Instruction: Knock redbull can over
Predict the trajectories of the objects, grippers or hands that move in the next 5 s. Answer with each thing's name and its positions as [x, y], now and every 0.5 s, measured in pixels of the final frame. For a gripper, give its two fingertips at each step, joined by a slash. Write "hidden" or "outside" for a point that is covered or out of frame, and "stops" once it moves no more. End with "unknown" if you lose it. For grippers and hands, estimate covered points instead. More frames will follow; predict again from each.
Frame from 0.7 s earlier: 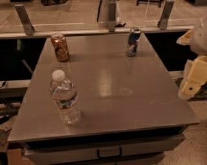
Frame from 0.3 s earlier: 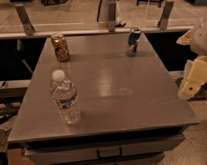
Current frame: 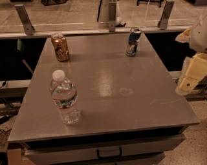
blue and silver Red Bull can: [133, 42] [133, 42] [133, 42] [133, 42] [133, 42] [133, 42] [129, 45] [125, 52] [123, 60] [121, 59] [121, 59]
robot gripper: [180, 92]/[177, 39] [171, 73]/[173, 28] [158, 61]/[162, 26] [146, 55]/[150, 28] [138, 51]/[139, 29] [139, 51]/[139, 29] [139, 53]/[135, 31] [139, 54]/[132, 32] [139, 55]/[132, 30] [152, 51]/[154, 24] [170, 45]/[180, 17]

